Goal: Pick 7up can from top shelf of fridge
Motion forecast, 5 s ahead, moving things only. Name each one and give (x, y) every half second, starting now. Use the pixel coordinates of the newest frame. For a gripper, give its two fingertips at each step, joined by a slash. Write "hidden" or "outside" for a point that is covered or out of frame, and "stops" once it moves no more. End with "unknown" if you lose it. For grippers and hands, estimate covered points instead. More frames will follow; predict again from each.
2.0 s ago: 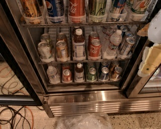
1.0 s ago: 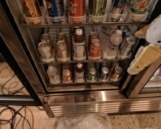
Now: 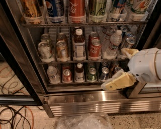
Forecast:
robot gripper with yellow fingers: (103, 87)/(122, 50) (102, 85)/(123, 49) (99, 80)/(124, 47) (95, 75)/(126, 46) (90, 73)/(123, 44) (93, 68)/(127, 42) (97, 61)/(134, 40) (96, 59)/(133, 39) (95, 56)/(133, 38) (97, 51)/(136, 33) (101, 47)/(140, 30)

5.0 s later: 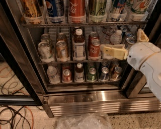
robot gripper with yellow fingers: (101, 47)/(140, 30) (106, 45)/(146, 31) (107, 42)/(149, 29) (114, 41)/(159, 29) (116, 40)/(160, 29) (117, 38)/(160, 26) (120, 34)/(160, 21) (118, 33)/(160, 19) (118, 30)/(159, 17) (120, 27)/(156, 15) (123, 23)/(151, 15)

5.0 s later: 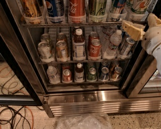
robot gripper with yellow fingers: (123, 23)/(151, 15) (123, 23)/(150, 15) (125, 21)/(149, 14) (126, 19)/(150, 12) (126, 17)/(151, 11) (125, 13)/(151, 8) (125, 8)/(150, 5) (126, 6)/(151, 4) (128, 4)/(151, 2) (130, 2)/(152, 1) (131, 2)/(152, 2)

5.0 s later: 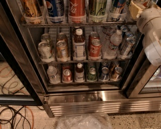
white 7up can: (141, 6) (141, 6) (141, 6) (141, 6) (142, 6) (141, 6) (141, 5) (141, 4) (141, 2) (138, 4) (133, 9)
robot gripper with yellow fingers: (131, 2)/(152, 2) (131, 2)/(152, 2) (131, 2)/(152, 2) (131, 2)/(153, 2) (132, 2)/(153, 2) (131, 2)/(152, 2) (130, 2)/(151, 1) (130, 1)/(152, 0) (130, 0)/(152, 0) (127, 5)/(151, 0) (122, 12)/(146, 2)

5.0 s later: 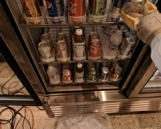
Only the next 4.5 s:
white 7up can: (133, 9) (129, 13) (127, 17) (121, 21) (116, 29) (111, 40) (105, 41) (98, 36) (96, 33) (95, 32)
robot gripper with yellow fingers: (122, 12)/(146, 2) (117, 20)/(140, 8) (116, 25)/(138, 13) (110, 29)/(131, 16) (105, 38)/(125, 23) (100, 50)/(119, 32) (94, 52)/(113, 31) (89, 49)/(107, 26) (88, 46)/(104, 23) (89, 45)/(103, 22)

